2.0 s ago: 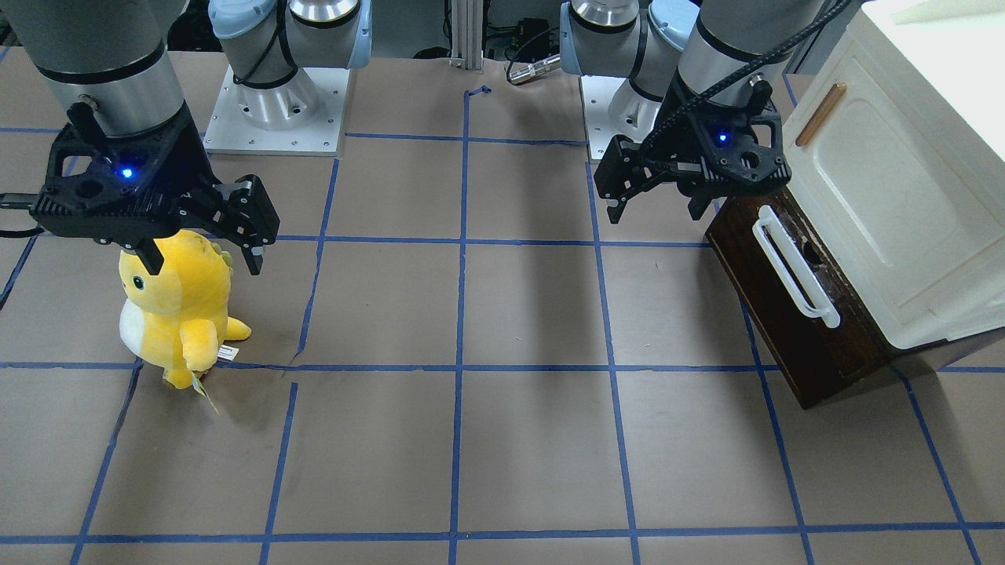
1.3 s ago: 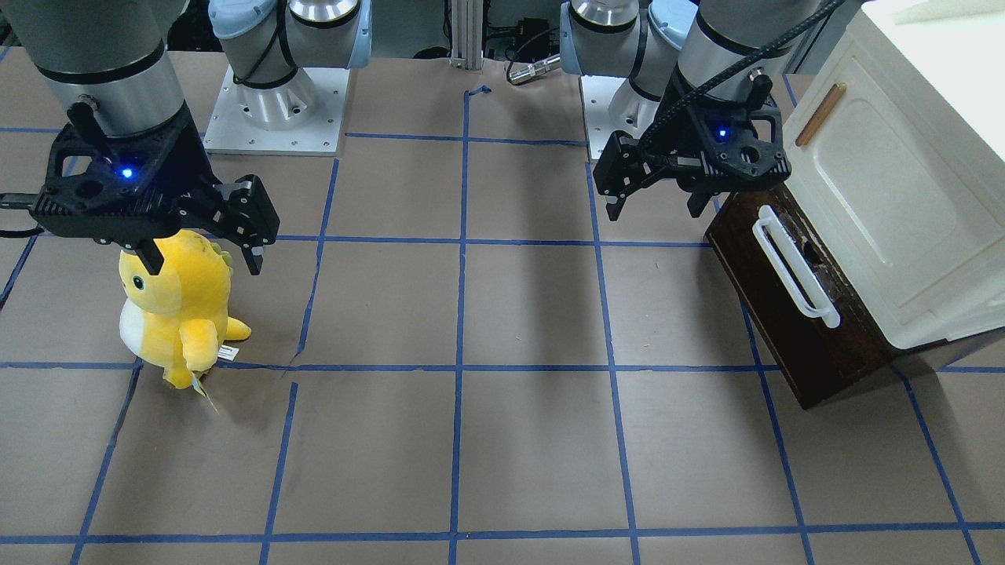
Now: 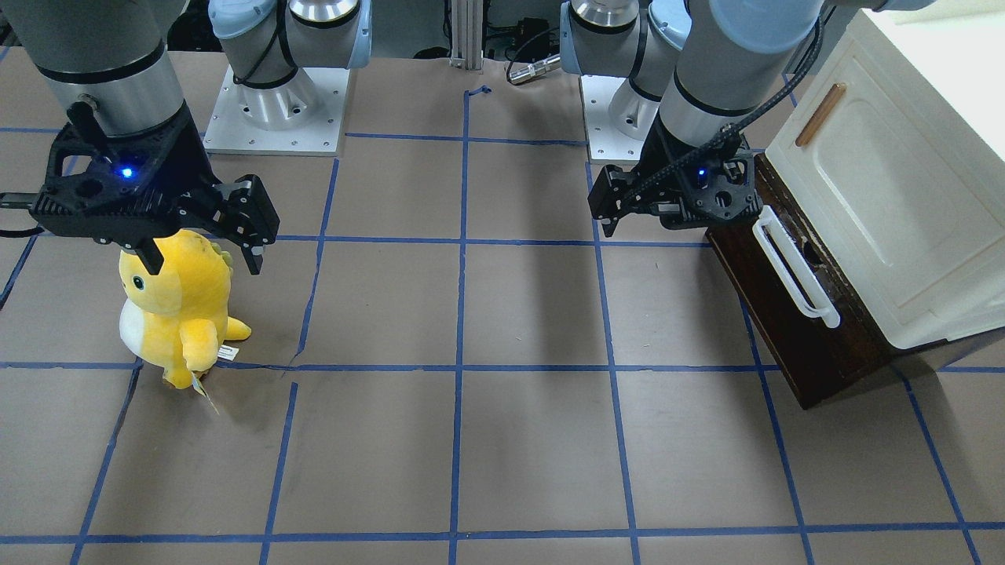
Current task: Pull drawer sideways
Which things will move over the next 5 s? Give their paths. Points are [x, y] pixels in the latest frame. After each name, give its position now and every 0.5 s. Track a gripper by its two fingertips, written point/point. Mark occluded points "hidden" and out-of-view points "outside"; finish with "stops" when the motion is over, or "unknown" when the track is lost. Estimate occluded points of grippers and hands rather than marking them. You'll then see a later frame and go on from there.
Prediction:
robot's left gripper: [679, 223]/[611, 232] [701, 232]/[638, 250] [720, 241]/[662, 264] [733, 238]/[678, 262] [763, 239]/[713, 257] [770, 246]/[722, 262] [787, 244]/[739, 256] [794, 243]/[747, 254] [794, 243]/[759, 252] [786, 246]/[771, 251] [784, 248]/[771, 252]

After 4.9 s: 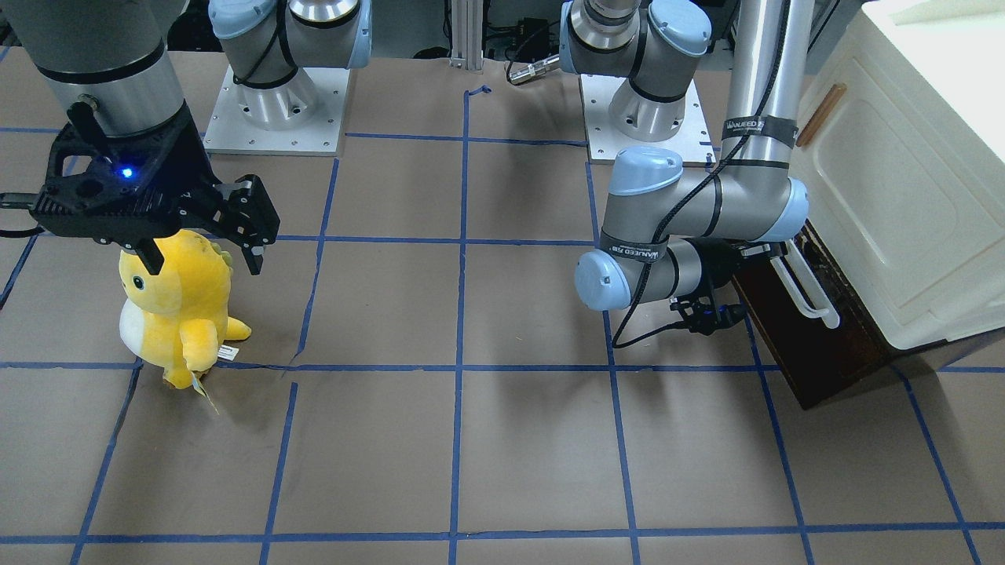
dark wooden drawer with white handle: [873, 265] [864, 267] [855, 269] [845, 271] [836, 272] [828, 273] [821, 274] [812, 275] [805, 277] [800, 278] [796, 280]
robot's left gripper: [784, 247]/[771, 251] [777, 250]/[764, 254] [766, 251]/[753, 255] [759, 252]/[746, 256] [746, 253]/[734, 257] [739, 254]/[727, 258] [733, 254]/[722, 258] [719, 253]/[708, 257] [714, 256]/[703, 260] [708, 260]/[697, 264] [703, 260]/[693, 264]

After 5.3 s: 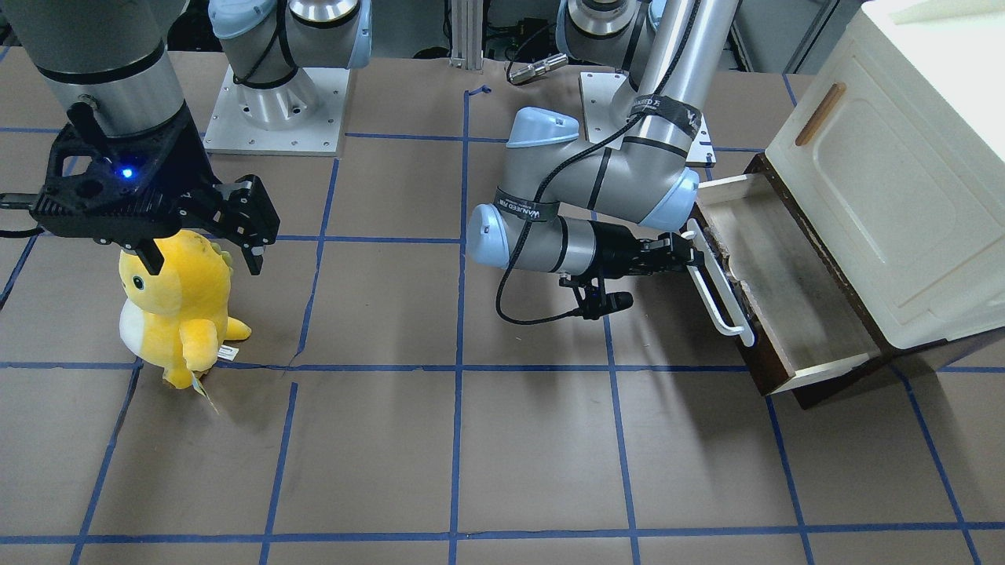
robot's left gripper: [703, 259]/[690, 264] [695, 229]/[644, 251] [660, 157]/[591, 180] [700, 134]/[624, 142] [717, 175]/[641, 174] [718, 204]/[642, 202] stops

